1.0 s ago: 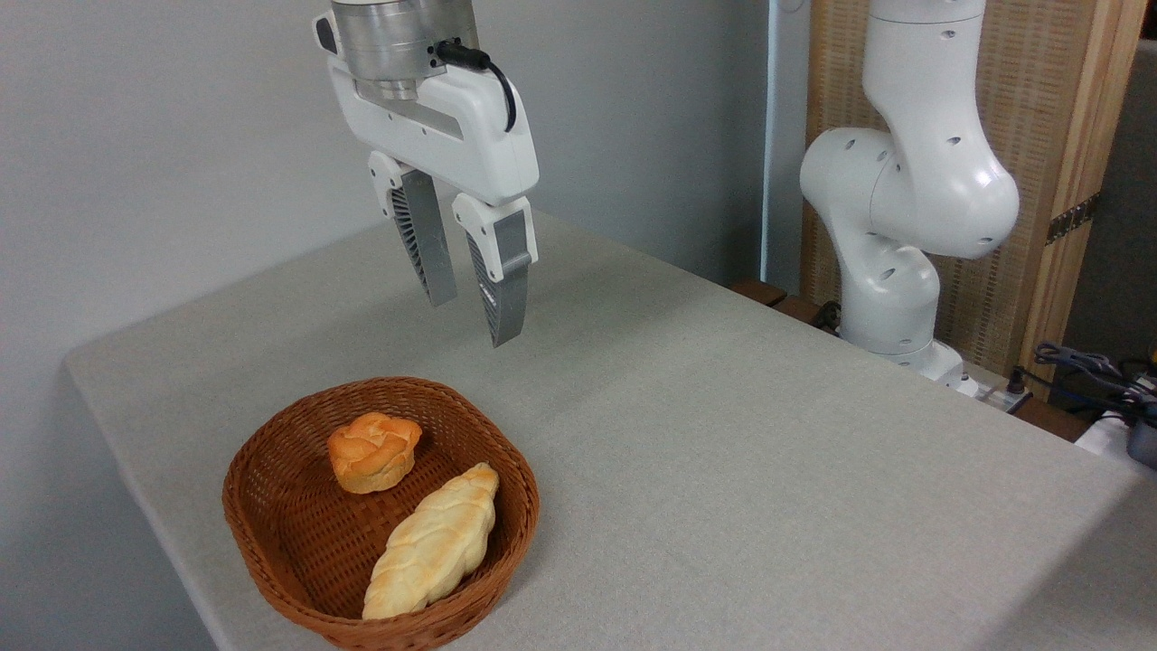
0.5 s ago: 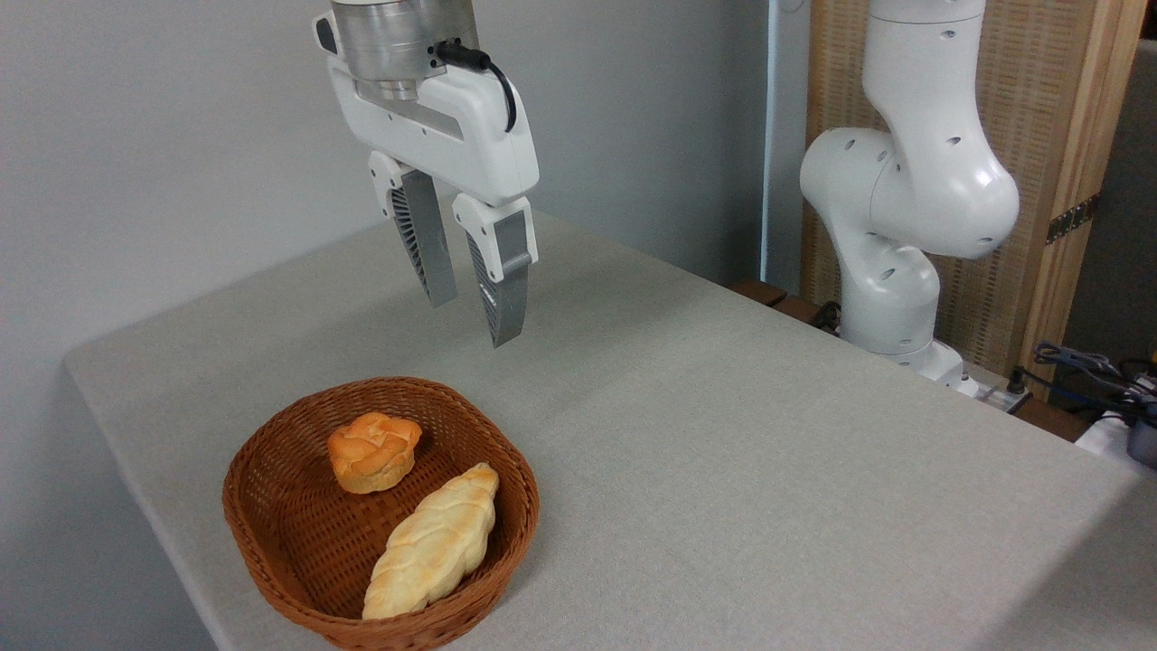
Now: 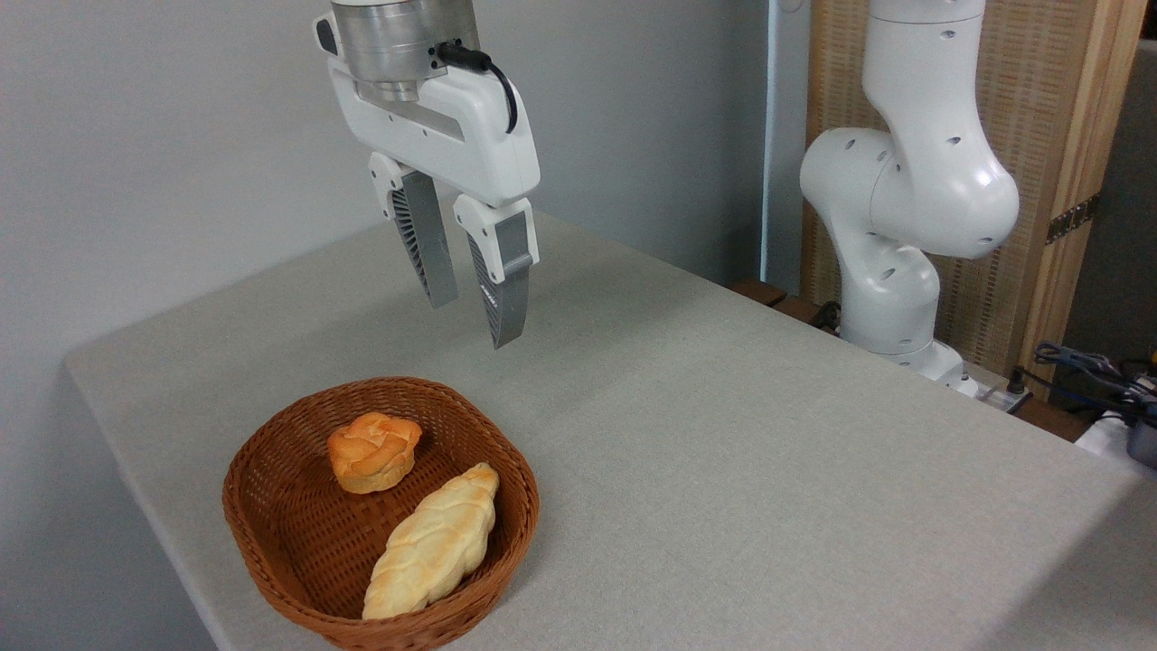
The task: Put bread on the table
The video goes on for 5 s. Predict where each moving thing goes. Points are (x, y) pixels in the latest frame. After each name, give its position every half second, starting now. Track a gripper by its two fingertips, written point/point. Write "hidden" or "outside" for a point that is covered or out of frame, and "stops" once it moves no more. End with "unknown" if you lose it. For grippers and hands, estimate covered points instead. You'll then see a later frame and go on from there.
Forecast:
round orange bread roll: (374, 452) (374, 452) (374, 452) (374, 452) (374, 452) (374, 452) (374, 452) (373, 452) (372, 452) (381, 440) (433, 382)
robot gripper: (445, 304)/(508, 344) (403, 324)/(461, 371) (362, 345)/(413, 398) (338, 370)/(386, 424) (348, 394)/(392, 445) (351, 410)/(391, 460) (353, 418)/(388, 466) (358, 426)/(387, 468) (362, 433)/(385, 464) (375, 427)/(394, 447) (427, 366)/(445, 384)

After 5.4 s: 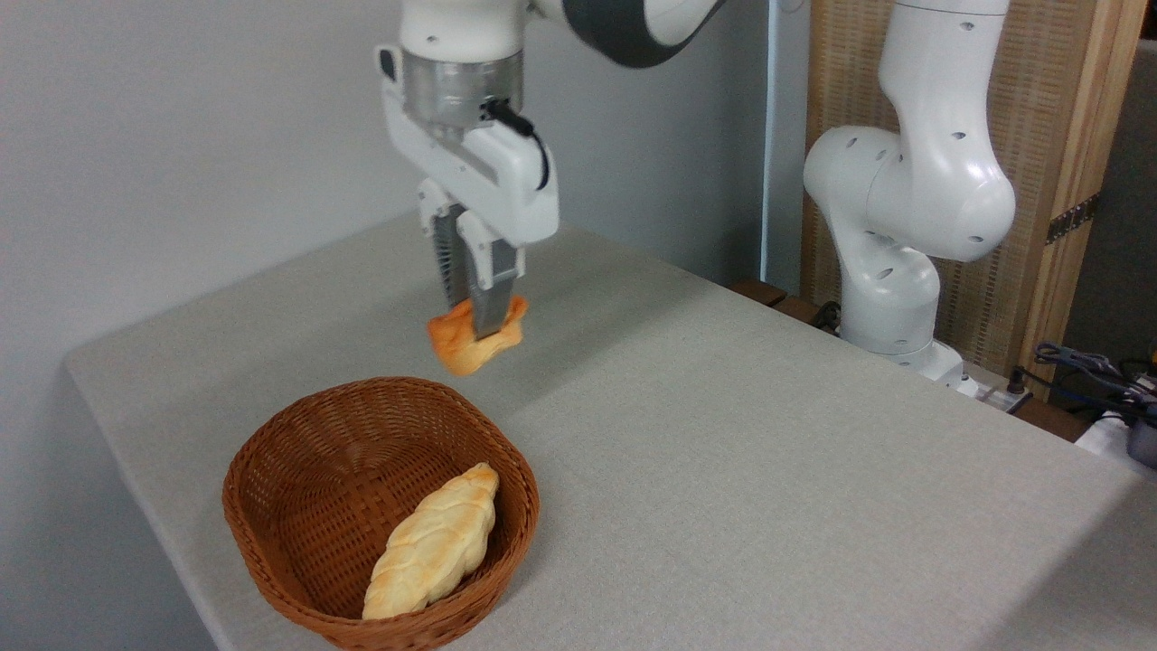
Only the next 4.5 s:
round orange bread roll: (475, 335) (535, 325) (550, 340) (586, 398) stops
robot gripper: (468, 316)/(486, 335) (528, 313)/(544, 329) (530, 310)/(551, 332) (512, 295)/(553, 339) (486, 275)/(534, 323) (450, 278)/(502, 325) (434, 298)/(490, 342) (417, 310)/(472, 353) (410, 304)/(465, 345) (414, 292)/(466, 331)

